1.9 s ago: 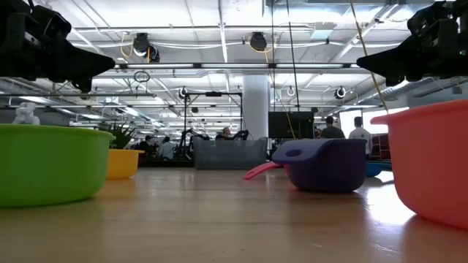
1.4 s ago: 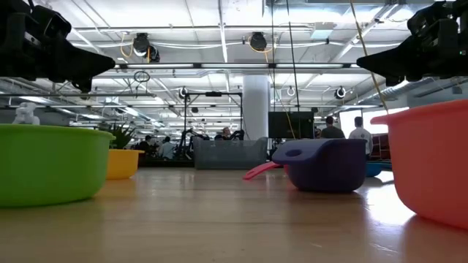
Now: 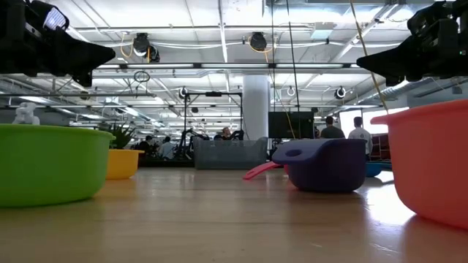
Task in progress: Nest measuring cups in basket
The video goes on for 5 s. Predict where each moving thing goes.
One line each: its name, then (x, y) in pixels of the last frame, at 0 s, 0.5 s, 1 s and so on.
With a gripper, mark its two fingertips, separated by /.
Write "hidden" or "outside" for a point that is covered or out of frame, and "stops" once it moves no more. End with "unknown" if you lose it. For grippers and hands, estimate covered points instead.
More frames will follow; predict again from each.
robot's left gripper: (117, 55)/(114, 52) (116, 50)/(114, 47) (116, 47)/(114, 45) (119, 28)/(116, 25) outside outside outside outside outside outside outside
robot's right gripper: (360, 63)/(360, 63) (360, 63)/(360, 63) (360, 63)/(360, 63) (360, 63)/(360, 63) (360, 63)/(360, 63) (360, 63)/(360, 63) (363, 59)/(363, 59) (366, 52)/(366, 52) outside outside outside

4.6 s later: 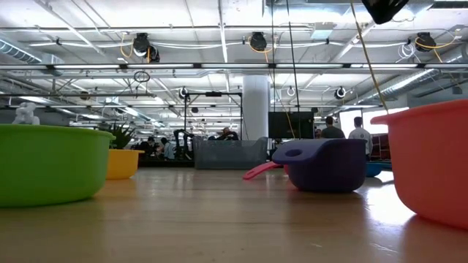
large coral measuring cup: (442, 164) (442, 164) (442, 164) (442, 164) (442, 164) (442, 164) (442, 164) (438, 163) (420, 163) (406, 162) (397, 161)
purple measuring cup: (323, 165) (323, 165) (323, 165) (323, 165) (323, 165) (323, 165) (323, 165) (323, 165) (319, 165) (307, 164) (298, 164)
robot's left gripper: outside outside outside outside outside (5, 79)/outside (4, 79)/outside (44, 79)/outside (89, 73)/outside (75, 31)/outside (40, 26)/outside
robot's right gripper: outside outside outside outside outside outside outside outside (442, 155)/(442, 155) (397, 156)/(397, 156) (349, 153)/(349, 153)

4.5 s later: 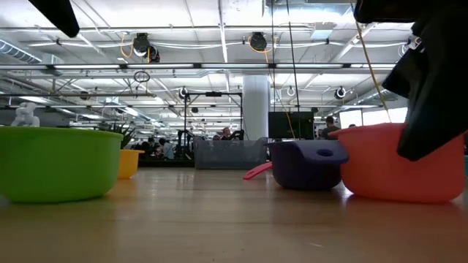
green measuring cup: (57, 164) (57, 164) (57, 164) (57, 164) (57, 164) (57, 164) (58, 161) (60, 157) (86, 130) (127, 87) (184, 60)
large coral measuring cup: (406, 162) (397, 161) (388, 160) stops
purple measuring cup: (307, 164) (298, 164) (289, 164) (284, 163) stops
robot's left gripper: (75, 31)/outside (40, 26)/outside (37, 34)/outside (45, 30)/outside outside outside (11, 115)/outside (18, 78)/outside (16, 111)/(14, 114) (102, 63)/(101, 64) outside/(223, 0)
robot's right gripper: (397, 156)/(397, 156) (349, 153)/(349, 153) (319, 157)/(319, 157) (285, 154)/(285, 154) (286, 51)/(286, 51) outside (328, 4)/(328, 4) (318, 41)/(318, 42) (303, 43)/(303, 43) (311, 7)/(311, 7) outside

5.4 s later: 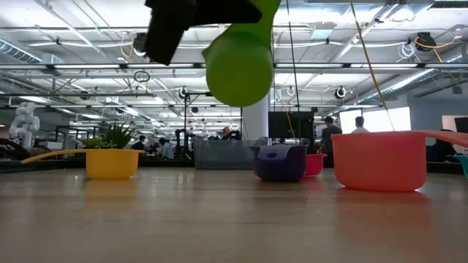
green measuring cup: (241, 56) (247, 68) (247, 74) (249, 75) (256, 58) (275, 19) hidden hidden hidden hidden hidden
robot's left gripper: (260, 15)/(260, 16) (263, 33)/(263, 34) (261, 40)/(261, 40) (263, 41)/(264, 41) (263, 31)/(264, 35) outside outside outside outside outside outside
robot's right gripper: outside outside (263, 11)/(265, 2) (263, 17)/(263, 14) (270, 9)/(270, 8) outside outside outside outside outside outside

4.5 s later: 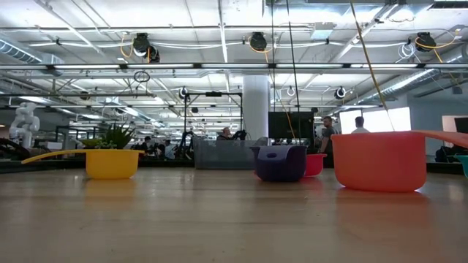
green measuring cup: hidden hidden hidden (366, 85) (346, 105) (324, 112) (315, 102) (306, 100) (304, 105) (306, 107) (308, 112)
large coral measuring cup: (388, 160) (388, 160) (388, 160) (379, 160) (356, 159) (329, 160) (325, 159) stops
purple measuring cup: (280, 163) (280, 163) (280, 163) (280, 163) (277, 163) (269, 162) (265, 162) stops
robot's left gripper: outside outside outside outside outside outside outside outside outside (204, 3)/outside (206, 3)/outside
robot's right gripper: outside outside outside (370, 26)/(370, 26) (355, 39)/(355, 39) (335, 62)/(335, 62) (328, 60)/(328, 60) (322, 45)/(322, 45) (320, 61)/(320, 61) (324, 64)/(324, 64) (324, 65)/(324, 65)

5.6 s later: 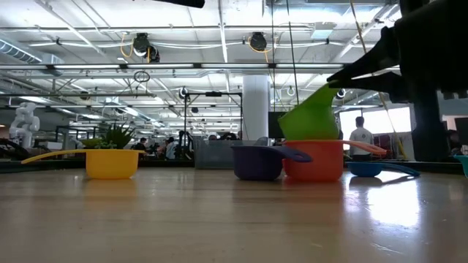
green measuring cup: (310, 122) (314, 127) (319, 132) (328, 139) (333, 153) stops
large coral measuring cup: (321, 159) (321, 159) (322, 159) (329, 159) stops
robot's left gripper: (206, 3)/outside (206, 3)/outside (207, 3)/outside (207, 3)/outside outside (212, 1)/outside (214, 3)/outside (213, 3)/outside (214, 4)/outside (214, 5)/outside (216, 10)/outside
robot's right gripper: (328, 82)/(328, 82) (329, 103)/(327, 88) (345, 121)/(339, 95) (387, 123)/(373, 103) (411, 115)/(398, 106) (398, 110)/(391, 110) (363, 133)/(371, 133) (370, 161)/(377, 162) (382, 164)/(383, 164) (382, 163)/(382, 164) (378, 148)/(378, 153)

